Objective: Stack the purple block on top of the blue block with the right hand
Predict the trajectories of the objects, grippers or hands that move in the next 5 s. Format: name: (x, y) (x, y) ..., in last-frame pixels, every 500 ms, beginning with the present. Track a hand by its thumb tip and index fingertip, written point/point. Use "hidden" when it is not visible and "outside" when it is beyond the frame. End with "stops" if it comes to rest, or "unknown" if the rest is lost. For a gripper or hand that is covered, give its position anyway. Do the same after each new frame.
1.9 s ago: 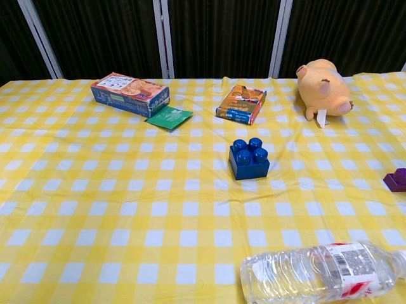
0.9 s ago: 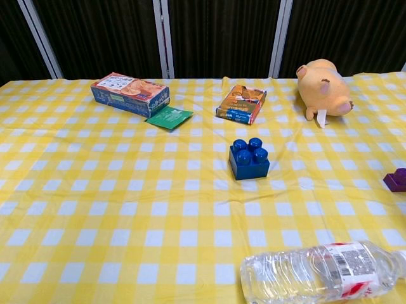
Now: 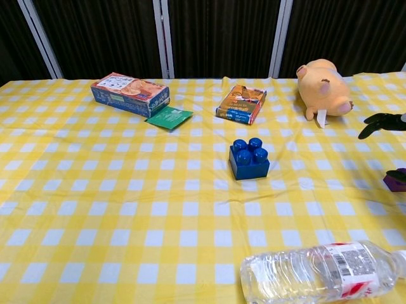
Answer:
purple block: (403, 180) (403, 180) (403, 180) (403, 180) (405, 182) (405, 182) (405, 181) (402, 178) (380, 163) (316, 132) (265, 131)
five-fingered robot hand: (387, 173)/(360, 137) (396, 185)/(369, 156) (396, 189)/(372, 165) (402, 189)/(383, 170) (405, 190)/(392, 176) (405, 189)/(394, 176) (405, 189)/(398, 175) (404, 187)/(395, 173) (383, 172)/(371, 157) (316, 141)/(305, 123) (266, 139)/(256, 121)

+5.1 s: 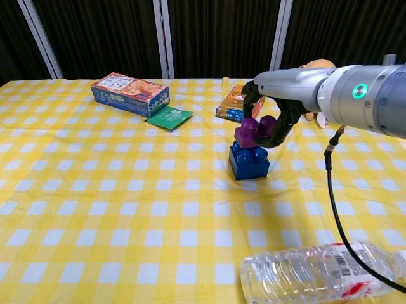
purple block: (256, 132) (246, 139) (243, 148) (251, 144) (259, 150) (259, 151) (259, 153) stops
five-fingered robot hand: (256, 141)/(247, 122) (246, 149)/(238, 130) (244, 156)/(237, 140) (253, 153)/(246, 138) (262, 158)/(254, 141) (261, 161)/(253, 142) (261, 163)/(253, 144) (268, 156)/(255, 144) (295, 151)/(272, 128) (374, 107)/(341, 58) outside

